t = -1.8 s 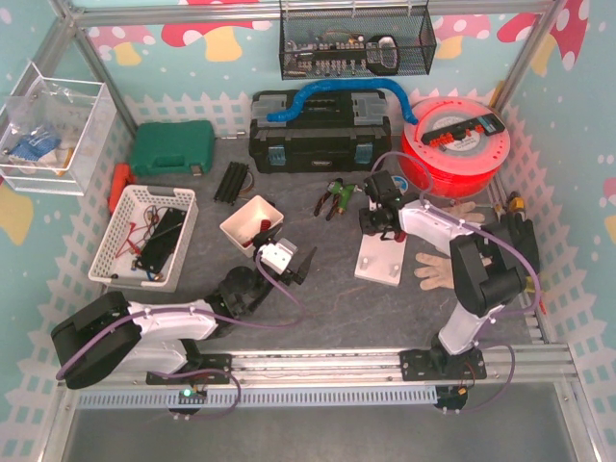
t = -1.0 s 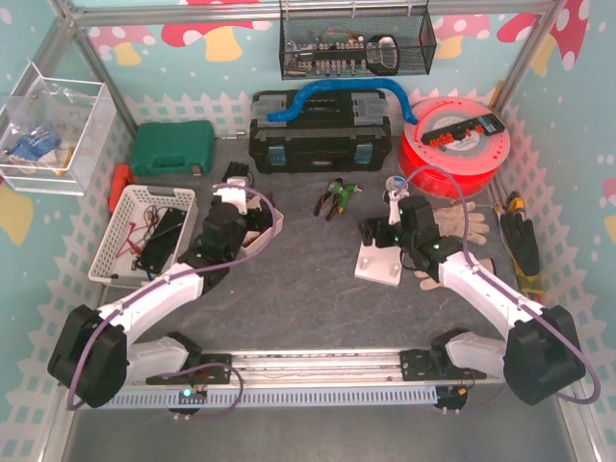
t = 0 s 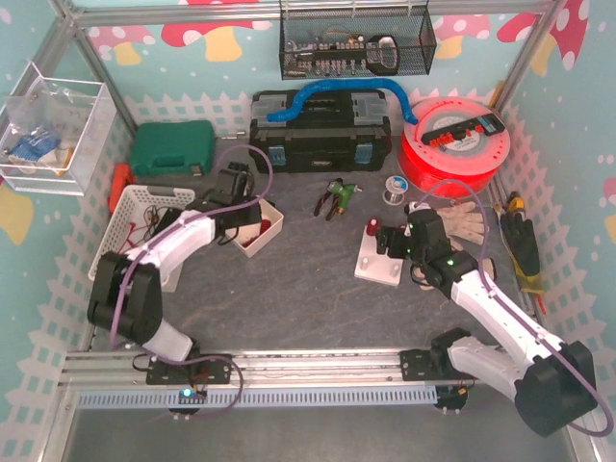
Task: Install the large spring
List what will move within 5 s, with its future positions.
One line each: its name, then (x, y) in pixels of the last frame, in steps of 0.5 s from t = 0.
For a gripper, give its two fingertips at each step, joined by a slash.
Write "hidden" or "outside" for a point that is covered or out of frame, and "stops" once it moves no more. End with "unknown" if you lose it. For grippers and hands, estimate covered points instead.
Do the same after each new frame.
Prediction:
large red spring: (265, 227) (267, 225) (268, 225) hidden (263, 230) hidden (303, 218) (311, 219) (324, 219) (326, 218) hidden
robot's left gripper: (247, 211)/(257, 209) (256, 227)/(265, 225) (258, 215)/(269, 213) (259, 224)/(271, 223) (262, 224)/(271, 223) (257, 205)/(266, 204) (286, 194)/(295, 198) (309, 221)/(315, 231) (324, 215)/(329, 225) (327, 214)/(332, 224) (308, 201)/(327, 226)
robot's right gripper: (378, 232)/(410, 234) (384, 225)/(419, 228) (388, 226)/(423, 230) (390, 227)/(424, 231) (396, 227)/(430, 232) (381, 220)/(415, 217) (354, 199)/(380, 197) (328, 197)/(343, 199) (317, 214)/(329, 215) (321, 218)/(327, 218) (351, 214)/(360, 215)

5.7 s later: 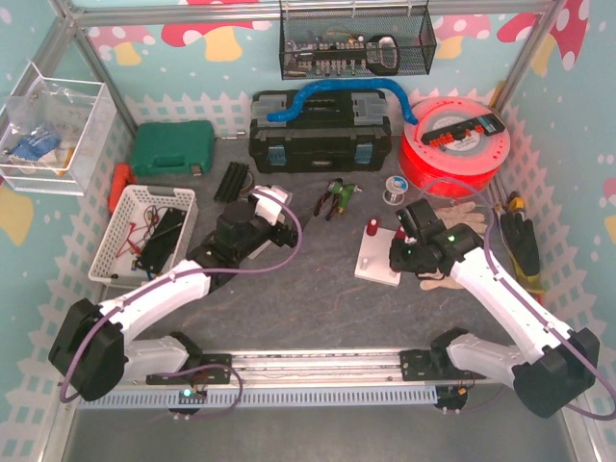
robot's left gripper: (279, 194)/(309, 215) (274, 195)/(305, 213) (270, 194)/(301, 212) (264, 194)/(297, 210) (245, 195)/(276, 204) (263, 219)/(277, 224) (275, 225)/(285, 230) (278, 220)/(281, 221) (278, 216)/(284, 218) (255, 205)/(268, 208) (251, 233)/(263, 235)
robot's right gripper: (394, 258)/(404, 260) (396, 259)/(406, 261) (393, 259)/(403, 261) (387, 261)/(400, 263) (385, 239)/(411, 244) (385, 228)/(413, 231) (388, 228)/(416, 230) stops

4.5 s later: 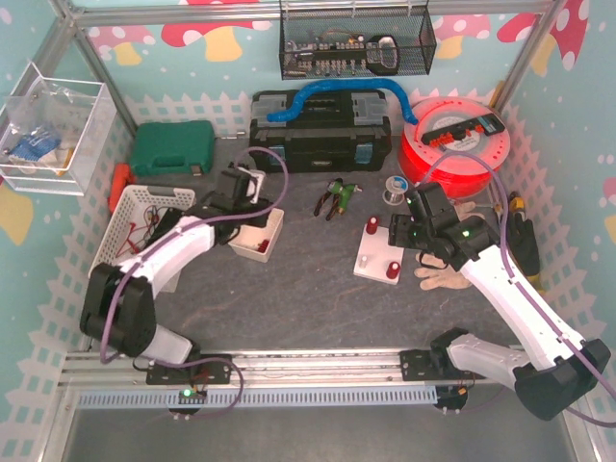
large red spring: (262, 246) (262, 246) (262, 246) (261, 245) (259, 245) (260, 243) (260, 244) hidden (278, 193) (306, 214) (321, 221)
robot's left gripper: (257, 206)/(270, 208) (250, 232)/(262, 234) (254, 237)/(265, 239) (259, 240)/(269, 243) (259, 232)/(267, 234) (257, 226)/(267, 229) (257, 233)/(270, 237) (258, 232)/(266, 234) (263, 194)/(271, 198) (311, 227)/(315, 235) (320, 221)/(324, 231)
robot's right gripper: (391, 227)/(420, 230) (391, 226)/(420, 229) (392, 225)/(421, 228) (395, 227)/(423, 230) (396, 228)/(425, 231) (396, 227)/(425, 231) (396, 227)/(425, 232) (396, 227)/(425, 232) (387, 222)/(413, 226) (343, 212)/(359, 214) (318, 218)/(332, 218)

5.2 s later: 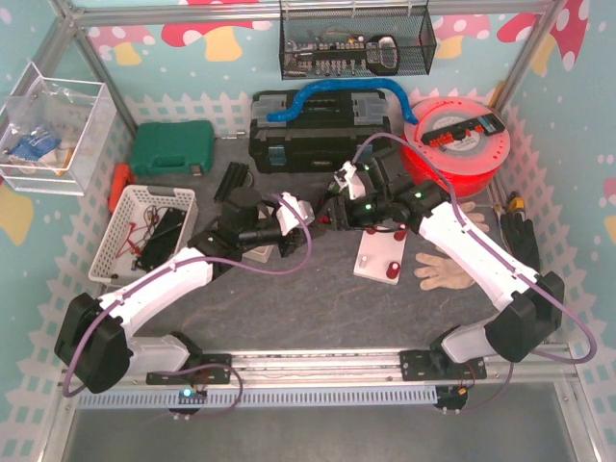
large red spring: (322, 220) (323, 221) (359, 220) hidden hidden hidden (360, 251) (358, 249) (359, 253) stops
robot's left gripper: (320, 221)/(324, 231) (319, 217)/(324, 234) (307, 209)/(321, 234) (281, 198)/(302, 215) (254, 188)/(278, 197) (252, 191)/(276, 200) (250, 192)/(274, 200) (249, 192)/(274, 200) (249, 192)/(274, 200) (250, 192)/(274, 201) (240, 191)/(271, 199)
robot's right gripper: (314, 222)/(327, 222) (316, 222)/(323, 222) (359, 214)/(369, 215) (372, 247)/(382, 247) (366, 246)/(376, 247) (361, 246)/(371, 247) (357, 242)/(367, 243) (355, 241)/(365, 242) (357, 246)/(366, 246) (352, 252)/(362, 252) (355, 222)/(391, 223)

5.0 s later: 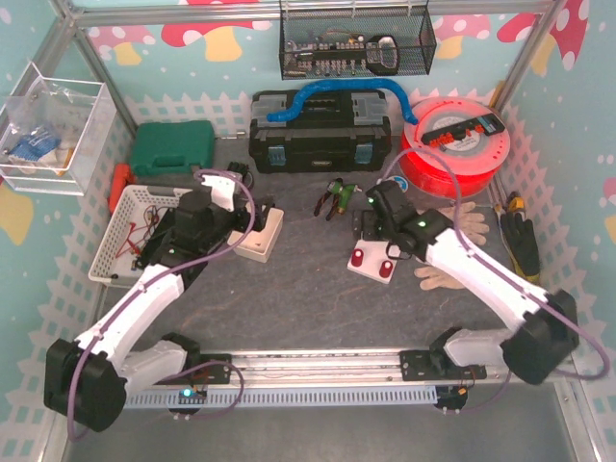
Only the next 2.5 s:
robot's left gripper: (239, 190)/(271, 199) (212, 185)/(249, 190) (192, 205)/(226, 204) (190, 199)/(223, 199) (189, 205)/(223, 205) (189, 204)/(223, 204)
robot's right gripper: (356, 221)/(392, 222) (410, 212)/(447, 208) (437, 225)/(473, 228) (427, 207)/(463, 210) stops

